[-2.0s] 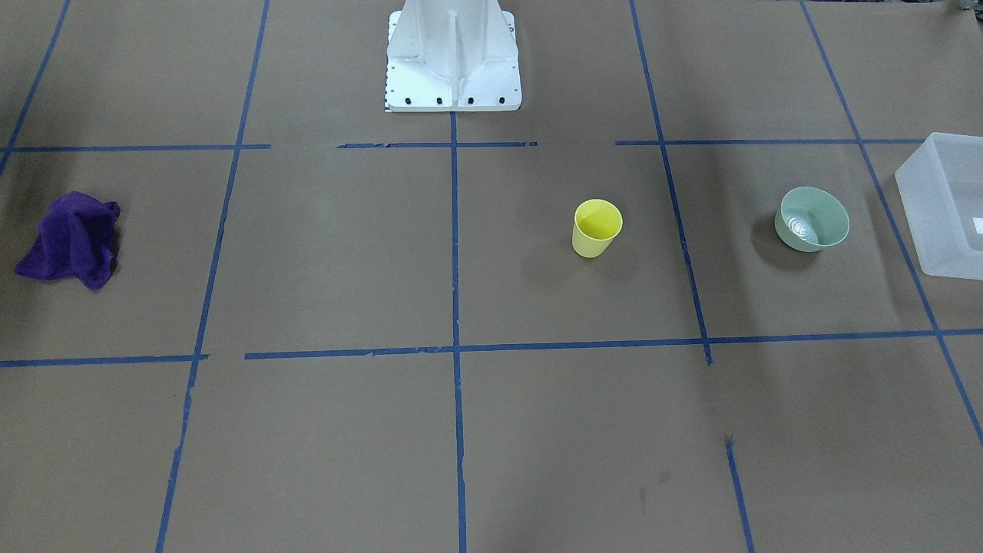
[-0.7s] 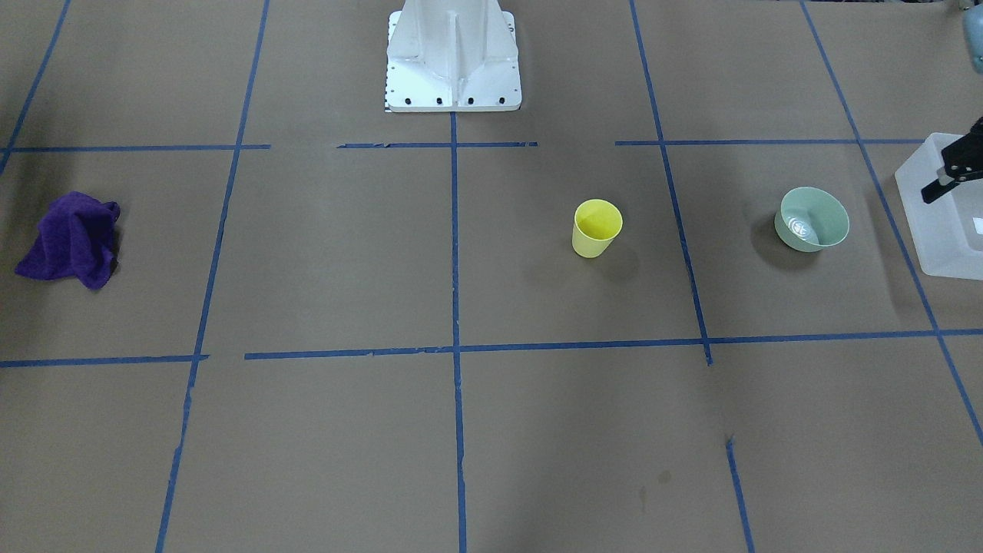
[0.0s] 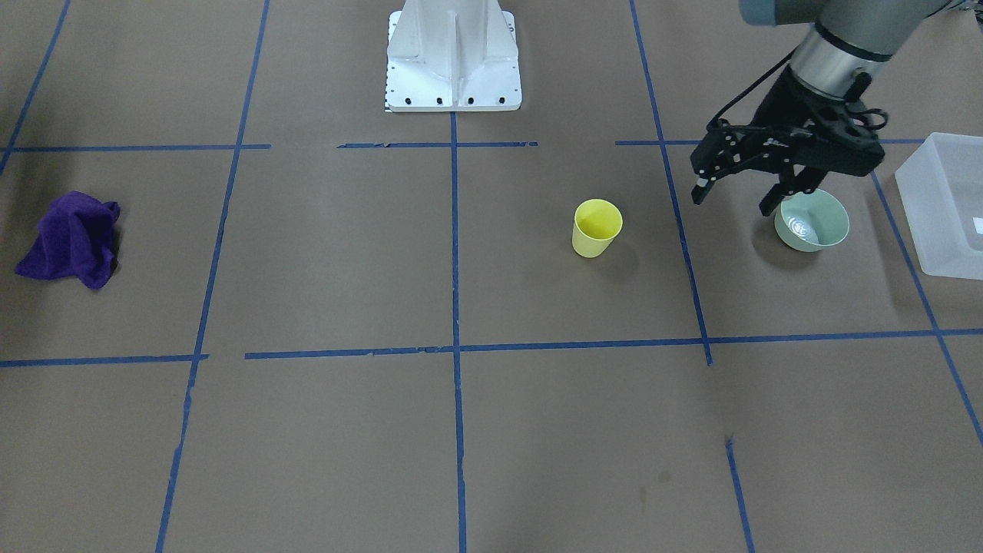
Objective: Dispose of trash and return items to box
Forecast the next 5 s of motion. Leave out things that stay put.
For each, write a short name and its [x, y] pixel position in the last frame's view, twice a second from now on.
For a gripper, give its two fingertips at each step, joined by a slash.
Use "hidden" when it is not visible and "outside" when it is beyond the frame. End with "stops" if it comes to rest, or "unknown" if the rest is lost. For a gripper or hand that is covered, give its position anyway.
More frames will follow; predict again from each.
yellow cup: [596, 227] [596, 227] [596, 227] [594, 225] [588, 217] [603, 216] [671, 226] [776, 236] [877, 247] [935, 263] [981, 275]
robot's left gripper: [763, 215]/[699, 203] [668, 213]/[613, 213] [653, 229]/[602, 232] [637, 226]/[592, 228] [617, 227]/[603, 227] [609, 215]/[607, 215] [679, 227]/[678, 227] [784, 240]/[781, 240] [910, 249]/[907, 249] outside/[981, 258] outside
robot's right gripper: outside outside outside outside outside outside outside [6, 240]/outside [84, 235]/[29, 236] [99, 225]/[46, 225] [79, 213]/[61, 214]

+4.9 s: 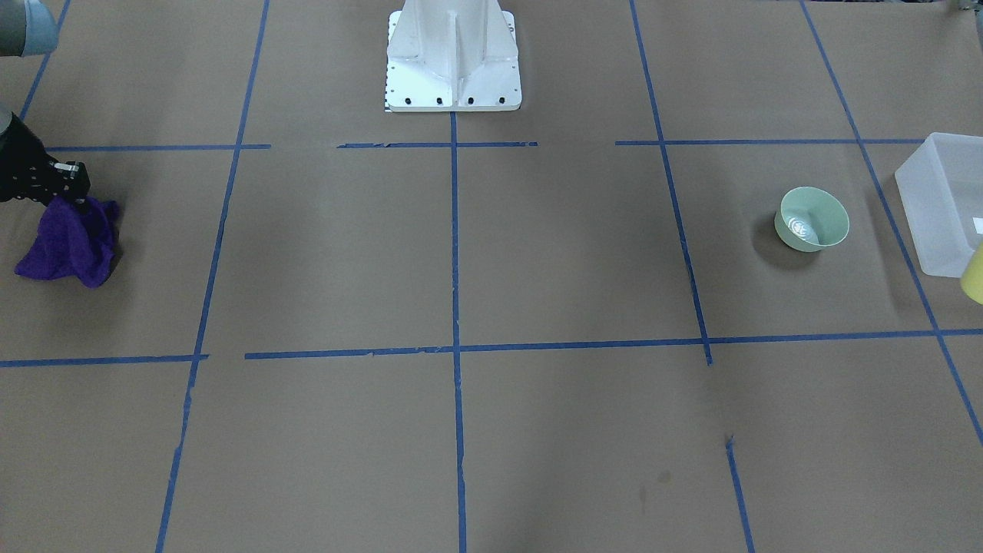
yellow cup: [981, 275] hidden hidden hidden hidden [977, 186] [965, 186] [957, 191] [959, 196] stops
purple cloth: [72, 241] [71, 212] [71, 182] [42, 159] [7, 137] hidden hidden hidden hidden hidden hidden
robot's left gripper: outside outside outside outside outside outside [980, 193]/[978, 193] [978, 198]/[975, 198] outside/[967, 200] outside outside
robot's right gripper: [86, 215]/[55, 216] [68, 208]/[67, 208] [41, 162]/[40, 162] [5, 118]/[4, 118] outside outside outside outside outside outside outside

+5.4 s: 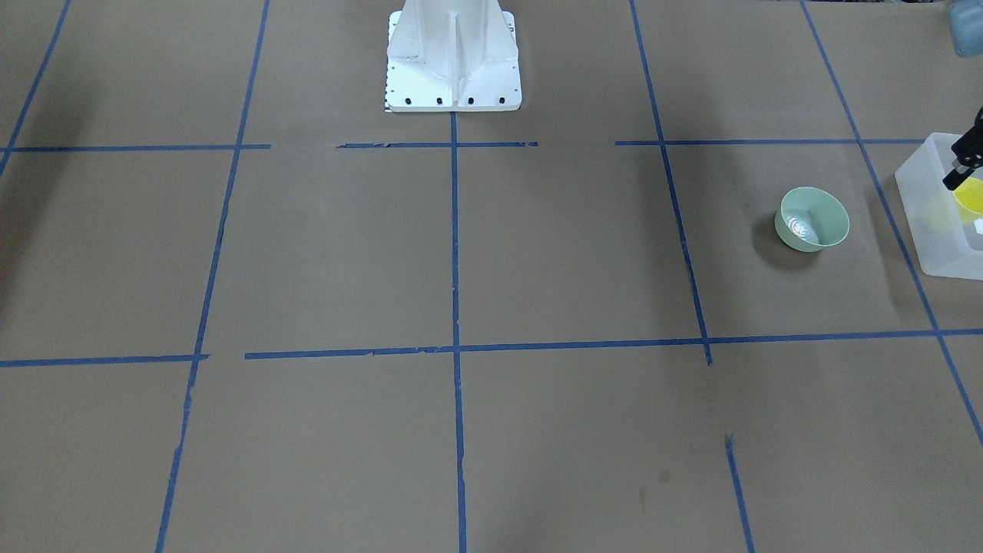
pale green bowl: [811, 220] [811, 220] [811, 220] [808, 216] [802, 209] [800, 201] [824, 180] [862, 167] [946, 187] hidden hidden
robot's left gripper: outside/[952, 188] [945, 205]/[894, 193] [901, 216]/[852, 208] [868, 225]/[824, 218] [843, 225]/[816, 221] [819, 207]/[817, 207] [827, 172]/[826, 171] [878, 179]/[877, 178] outside outside outside

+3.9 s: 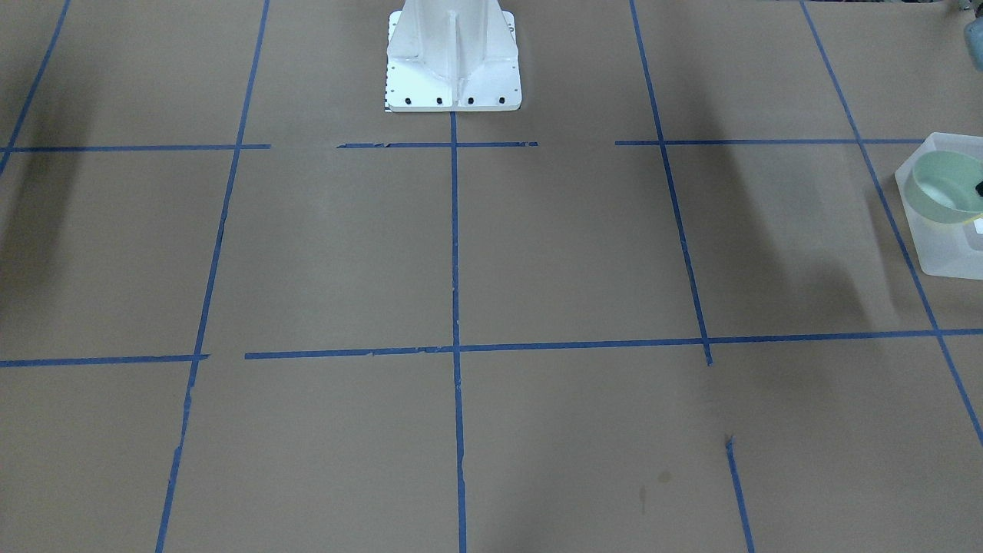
robot's left gripper: outside/[981, 195] outside outside outside outside outside outside outside outside outside outside

